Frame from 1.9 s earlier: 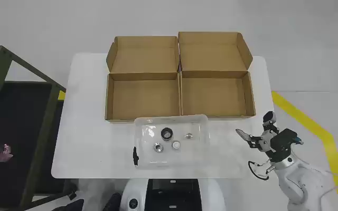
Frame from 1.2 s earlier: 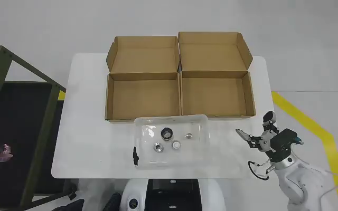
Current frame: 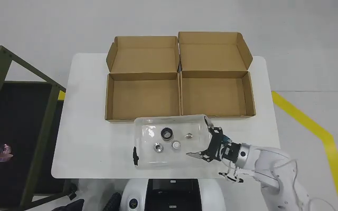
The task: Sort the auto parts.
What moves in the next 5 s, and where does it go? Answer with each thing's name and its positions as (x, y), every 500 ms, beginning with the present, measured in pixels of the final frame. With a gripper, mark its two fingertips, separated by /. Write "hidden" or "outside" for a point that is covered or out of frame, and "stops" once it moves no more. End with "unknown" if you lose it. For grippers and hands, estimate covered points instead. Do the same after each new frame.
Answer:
white spray bottle: (176, 145) (176, 145) (176, 145) (177, 143) (178, 136) (180, 130) (194, 113) (206, 104) (215, 99) (210, 98) (200, 97)
robot's right gripper: (187, 155)/(201, 118) (172, 166)/(181, 128) (170, 163)/(179, 128) (170, 151)/(174, 136) (172, 148)/(174, 138) (177, 140)/(180, 129) (189, 112)/(191, 105) (215, 97)/(215, 92) (219, 97)/(219, 91) (205, 98)/(210, 92) (196, 96)/(202, 90)

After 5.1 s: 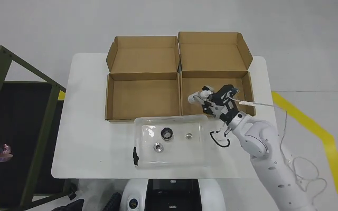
white spray bottle: (199, 97) (196, 94) (194, 93) stops
robot's right gripper: (194, 95)/(201, 90) (189, 93)/(195, 88) (185, 96)/(198, 83) (186, 98)/(211, 76) (184, 119)/(207, 88) (181, 153)/(192, 116) (182, 158)/(191, 122) (184, 152)/(191, 122) (183, 149)/(188, 127) (185, 139)/(186, 134) (178, 142)/(179, 137)

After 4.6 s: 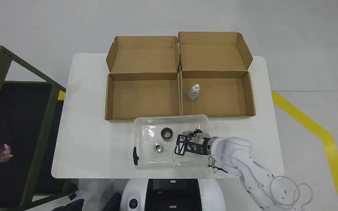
small oil vial with silver cap: (189, 136) (187, 133) (185, 129) (184, 126) (189, 124) (192, 122) (195, 122) (202, 110) (214, 98) hidden hidden
robot's right gripper: (184, 139)/(185, 134) (176, 142)/(177, 136) (171, 137)/(173, 130) (179, 129)/(181, 122) (185, 124)/(185, 118) (189, 123)/(189, 117) (189, 124)/(189, 118) (199, 109)/(201, 104) (207, 97)/(210, 93) stops

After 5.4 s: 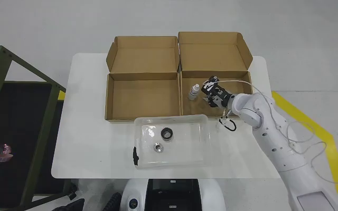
dark metal sleeve: (167, 134) (167, 134) (167, 134) (167, 134) (167, 134) (167, 134) (167, 134) (165, 133) (166, 132) (169, 127) (177, 119)
robot's right gripper: (202, 99)/(210, 90) (205, 94)/(215, 82) (197, 111)/(210, 91) (175, 144)/(184, 118) (163, 149)/(169, 126) (164, 147)/(169, 123) (162, 144)/(167, 122) (162, 140)/(165, 126) (162, 139)/(165, 124) (164, 136)/(168, 120) (170, 129)/(175, 112)

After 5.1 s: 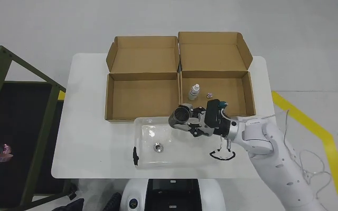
dark metal sleeve: (180, 117) (185, 113) (187, 110) (183, 106) (176, 101) (168, 96) hidden hidden hidden hidden hidden
robot's right gripper: (174, 125)/(178, 108) (180, 122)/(184, 105) (182, 119)/(185, 103) (177, 115)/(182, 100) (163, 107)/(171, 93) (158, 103)/(166, 90) (159, 102)/(167, 90) (161, 102)/(169, 91) (161, 105)/(169, 93) (158, 107)/(170, 88) (150, 116)/(164, 88)

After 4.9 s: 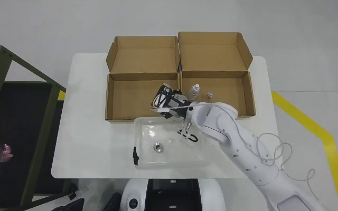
silver metal fitting: (158, 147) (158, 147) (158, 147) hidden hidden hidden hidden hidden (171, 126) (177, 121) (182, 117)
robot's right gripper: (151, 112)/(165, 86) (148, 143)/(159, 109) (151, 158)/(157, 125) (152, 159)/(155, 129) (155, 158)/(157, 133) (155, 152)/(156, 139) (151, 150)/(152, 140) (153, 141)/(155, 131) (163, 134)/(165, 123) (176, 122)/(178, 111) (178, 120)/(181, 109)

